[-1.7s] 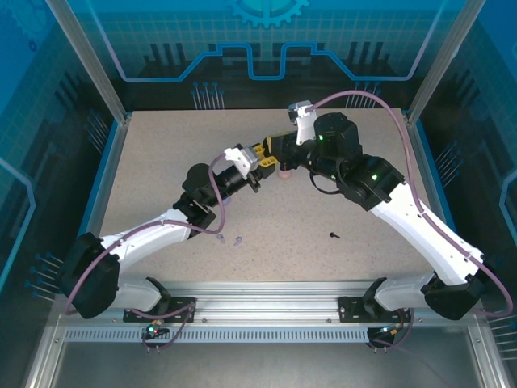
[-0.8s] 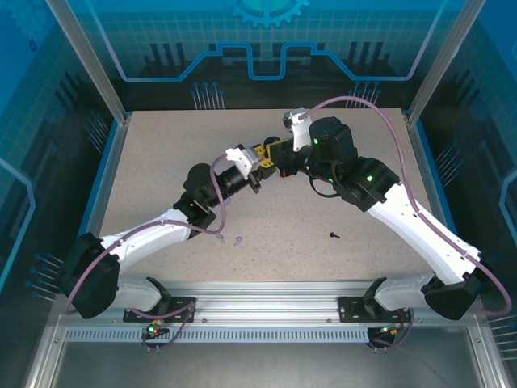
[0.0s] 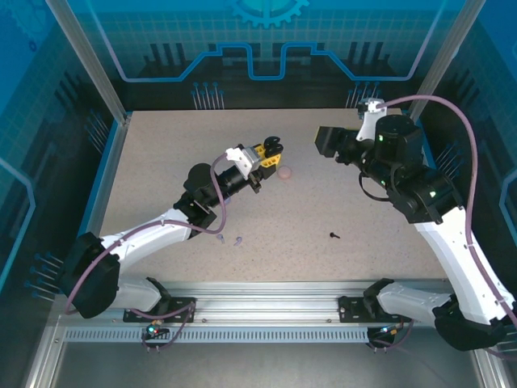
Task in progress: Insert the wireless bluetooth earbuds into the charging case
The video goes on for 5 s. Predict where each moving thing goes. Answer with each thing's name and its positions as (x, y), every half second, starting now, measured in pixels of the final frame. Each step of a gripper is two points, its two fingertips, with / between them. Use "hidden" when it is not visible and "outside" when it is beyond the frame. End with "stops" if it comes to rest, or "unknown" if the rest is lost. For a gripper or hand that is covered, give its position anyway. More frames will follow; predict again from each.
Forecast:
robot's right gripper: (320, 130)/(344, 132) (327, 210)/(347, 215) (324, 223)/(343, 229) (321, 228)/(339, 234) (318, 231)/(335, 237) (324, 229)/(337, 232) (327, 233)/(338, 234) (327, 234)/(336, 235) (328, 234)/(334, 234) (331, 229)/(335, 230) (324, 188)/(327, 189)

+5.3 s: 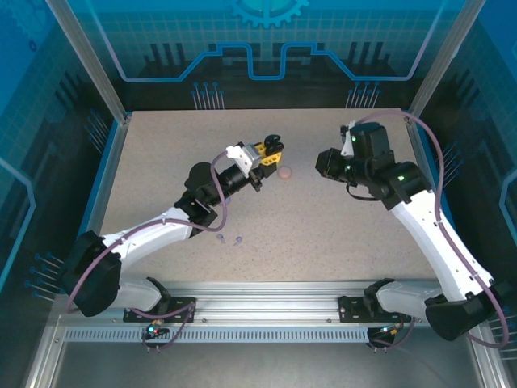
black charging case: (274, 144) (277, 144) (280, 145) (280, 145) (281, 146) (282, 147) (282, 146) (282, 147) (284, 151) (286, 157) (289, 162)
black earbud: hidden hidden (287, 142) (284, 145) hidden hidden (283, 148) (284, 149) (286, 153) (288, 159) (290, 164)
robot's left gripper: (275, 147)/(279, 153) (280, 147)/(284, 152) (282, 148)/(286, 154) (282, 149)/(286, 154) (282, 149)/(286, 154) (283, 149)/(287, 155) (283, 150)/(287, 155) (283, 149)/(287, 154) (286, 158)/(290, 163) (287, 160)/(291, 165) (290, 164)/(294, 170)
robot's right gripper: (319, 162)/(322, 163) (302, 130)/(304, 131) (288, 134)/(291, 135) (285, 138)/(287, 139) (284, 141)/(286, 142) (285, 144)/(287, 144) (283, 136)/(298, 143) (301, 136)/(317, 143) (294, 132)/(311, 136) (288, 138)/(305, 141) (300, 150)/(315, 153)

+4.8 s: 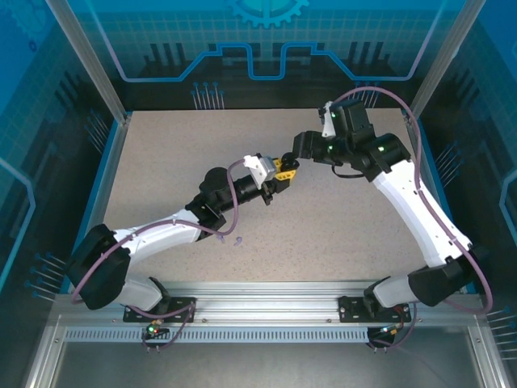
black charging case: (289, 162) (289, 163) (291, 166) (297, 174) (311, 179) (320, 183) stops
robot's left gripper: (290, 164)/(294, 170) (290, 164)/(294, 169) (290, 164)/(293, 169) (296, 181)/(300, 183) (311, 184)/(315, 184) (321, 189)/(325, 187) (320, 192)/(329, 188) (313, 194)/(327, 189) (302, 169)/(323, 168) (274, 164)/(302, 166) (234, 166)/(263, 167)
robot's right gripper: (296, 147)/(312, 150) (299, 152)/(315, 156) (325, 155)/(344, 163) (343, 184)/(360, 195) (350, 188)/(368, 199) (352, 189)/(370, 200) (354, 189)/(372, 201) (356, 190)/(374, 201) (356, 188)/(379, 202) (361, 189)/(389, 203) (364, 190)/(392, 204)

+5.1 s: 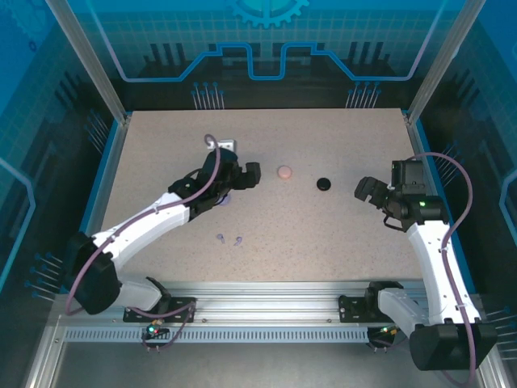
purple charging case: (223, 198) (223, 198) (223, 198) (223, 198) (223, 198) (224, 198) (227, 198) (238, 201) (275, 214) (284, 217) (286, 217)
robot's left gripper: (225, 168)/(254, 167) (192, 173)/(219, 163) (169, 177)/(190, 160) (164, 195)/(177, 172) (163, 199)/(174, 174) (164, 201)/(174, 175) (165, 199)/(175, 174) (170, 198)/(181, 173) (185, 187)/(197, 165) (199, 184)/(214, 163) (203, 184)/(218, 164)
robot's right gripper: (364, 190)/(393, 204) (333, 193)/(362, 202) (260, 181)/(289, 183) (226, 188)/(252, 192) (220, 195)/(244, 198) (218, 199)/(239, 201) (221, 199)/(237, 200) (231, 201)/(243, 201) (270, 214)/(283, 212) (275, 219)/(293, 218) (276, 218)/(294, 219)

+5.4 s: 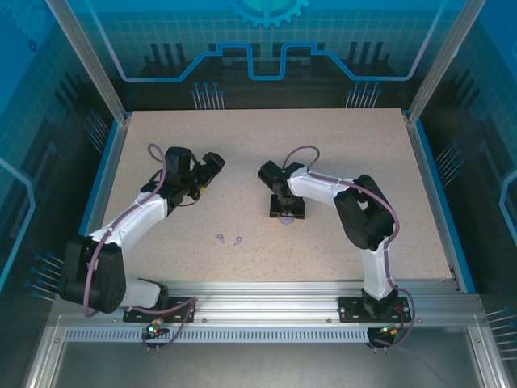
purple charging case: (287, 217) (286, 217) (285, 217) (284, 216) (280, 208) (276, 191) (268, 176) (259, 174) (255, 176) stops
robot's left gripper: (205, 183)/(221, 164) (207, 182)/(223, 163) (211, 179)/(227, 161) (207, 184)/(224, 169) (211, 189)/(229, 176) (220, 188)/(237, 178) (235, 188)/(251, 181) (246, 184)/(257, 180) (250, 184)/(259, 180) (250, 178)/(257, 176) (253, 176)/(256, 175)
robot's right gripper: (279, 216)/(295, 217) (279, 216)/(295, 220) (280, 217)/(292, 219) (276, 217)/(288, 219) (272, 209)/(284, 212) (272, 190)/(284, 194) (263, 170)/(274, 177) (252, 172)/(261, 181) (250, 170)/(258, 179) stops

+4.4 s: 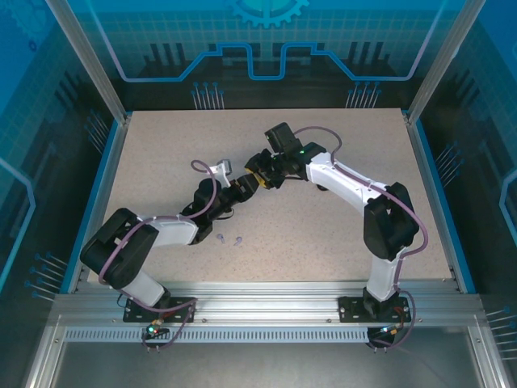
purple charging case: (254, 176) (254, 176) (254, 176) (252, 177) (255, 178) (261, 179) (267, 181) stops
robot's left gripper: (250, 180)/(257, 177) (253, 176)/(256, 175) (253, 176)/(257, 174) (253, 181)/(256, 180) (253, 183)/(257, 182) (260, 182)/(263, 182) (266, 184)/(269, 184) stops
robot's right gripper: (248, 171)/(257, 180) (249, 170)/(257, 179) (249, 169)/(258, 179) (259, 152)/(276, 173) (278, 155)/(300, 173) (296, 186)/(322, 193) (284, 198)/(310, 199) (280, 192)/(304, 191) (275, 184)/(299, 184) (284, 179)/(307, 183) (281, 166)/(300, 180)

